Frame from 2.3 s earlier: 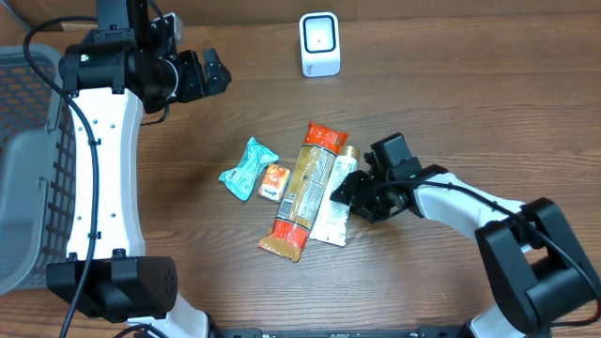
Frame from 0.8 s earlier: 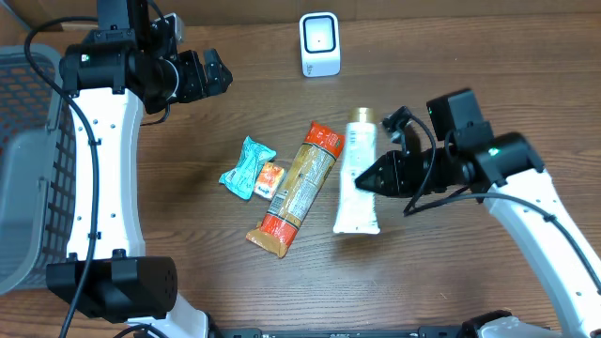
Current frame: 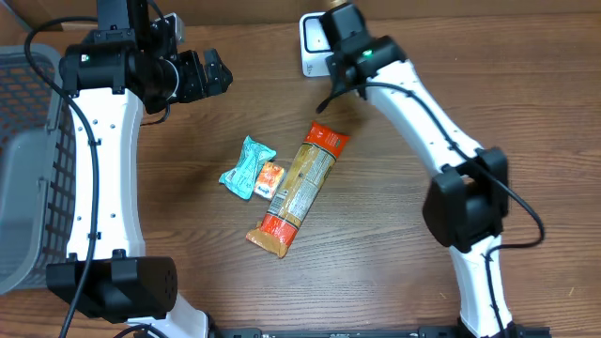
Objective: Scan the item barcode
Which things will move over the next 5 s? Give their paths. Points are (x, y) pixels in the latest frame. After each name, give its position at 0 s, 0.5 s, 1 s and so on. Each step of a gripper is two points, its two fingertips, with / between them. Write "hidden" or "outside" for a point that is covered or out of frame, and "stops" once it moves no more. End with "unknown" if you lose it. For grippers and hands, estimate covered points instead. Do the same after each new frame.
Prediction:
white tube with gold cap: (347, 43) (344, 26) (345, 27) (352, 40) (424, 53) (466, 110) (486, 163) (492, 169) stops
robot's right gripper: (355, 60)/(356, 60) (351, 34)/(351, 33) (353, 38)/(354, 37) (357, 46)/(357, 45) (415, 63)/(416, 63) (465, 133)/(466, 134) (472, 156)/(487, 173) (429, 119)/(453, 138) (313, 173)/(335, 182) (289, 197)/(308, 206) (293, 198)/(297, 200)

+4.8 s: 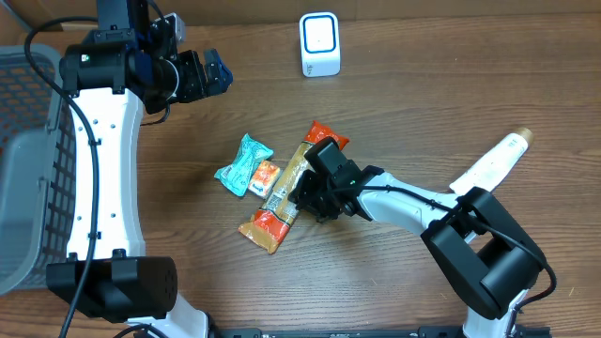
spaghetti pack with red ends: (294, 186) (301, 186) (331, 137) (359, 103) (352, 55) (356, 30) (336, 22) (332, 24) (377, 36) (446, 105) (472, 151)
robot's right gripper: (293, 199)/(301, 203) (303, 191)/(306, 192) (336, 142)/(336, 142) (369, 89)/(370, 89) (353, 54)/(354, 54) (349, 22)/(350, 22) (332, 22)/(332, 22) (331, 21)/(331, 21) (351, 40)/(351, 40) (475, 98)/(476, 98) (473, 148)/(500, 170)

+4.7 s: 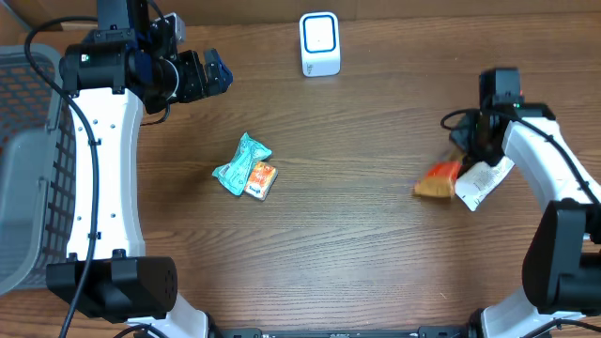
small orange packet: (261, 180) (261, 180) (261, 180) (267, 172) (273, 164) (290, 148) (337, 110) (338, 100) (342, 84) (341, 38) (327, 30)
robot's right gripper: (467, 144)/(468, 144) (457, 121)/(485, 143) (315, 142)/(342, 153) (266, 177)/(285, 184) (265, 188)/(268, 189) (300, 133)/(300, 133) (348, 103)/(347, 103) (341, 105)/(341, 105) (359, 114)/(359, 114) outside (331, 29)/(331, 29)

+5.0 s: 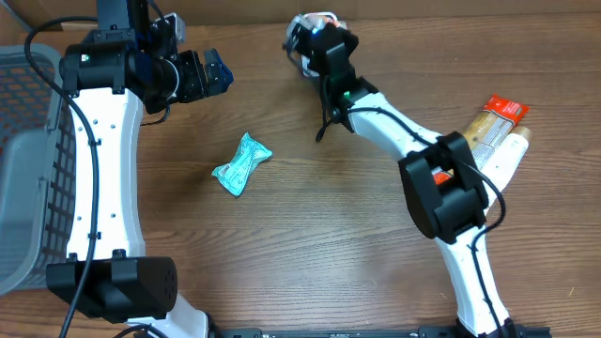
small orange packet: (327, 30) (326, 32) (325, 34) hidden (414, 172) stops
teal packet: (241, 164) (241, 164) (241, 164) (241, 164) (241, 164) (241, 164) (241, 164) (241, 164) (246, 176) (257, 178) (268, 175)
robot's right gripper: (331, 29)/(331, 29) (328, 32)/(328, 31) (328, 29)/(329, 28) (404, 83)/(407, 83) (416, 175)/(435, 180) (387, 125)/(421, 134) (271, 134)/(298, 130) (258, 134)/(279, 122) (247, 163)/(254, 159) (288, 174)/(290, 174) (287, 170)/(320, 166)

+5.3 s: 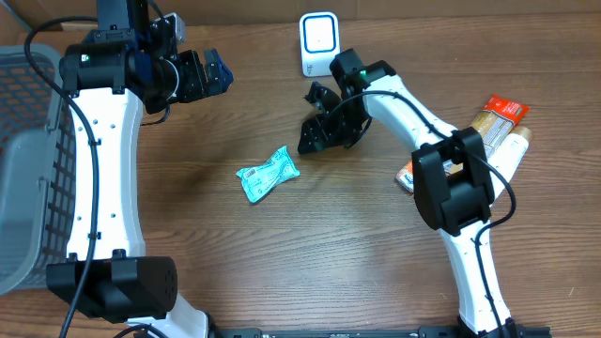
teal packet: (268, 175) (264, 179) (302, 139) (321, 101) (330, 81) (336, 15) (335, 14) (334, 14) (332, 17) (340, 21) (455, 126)
robot's right gripper: (300, 151)/(323, 145) (271, 176)/(272, 176) (315, 137)/(316, 137) (340, 96)/(341, 96) (352, 70)/(353, 70) outside outside (335, 8)/(335, 7) (332, 9)/(333, 9) (365, 32)/(365, 32) (473, 120)/(474, 120)

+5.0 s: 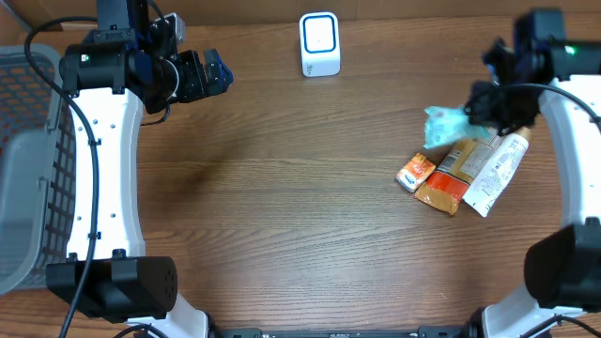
teal packet: (455, 126) (483, 154) (494, 165) stops
robot's left gripper: (182, 92)/(227, 78) (182, 92)/(227, 77) (182, 92)/(227, 78) (182, 92)/(227, 78) (182, 92)/(227, 78) (182, 92)/(227, 77) (182, 92)/(227, 78) (182, 92)/(227, 78) (179, 96)/(225, 81) (169, 55)/(222, 56) (171, 125)/(227, 135)
robot's right gripper: (473, 120)/(474, 120) (492, 149)/(524, 167) (494, 112)/(543, 129) (505, 111)/(562, 120) (470, 122)/(535, 108) (448, 180)/(504, 170) (438, 193)/(488, 185) stops

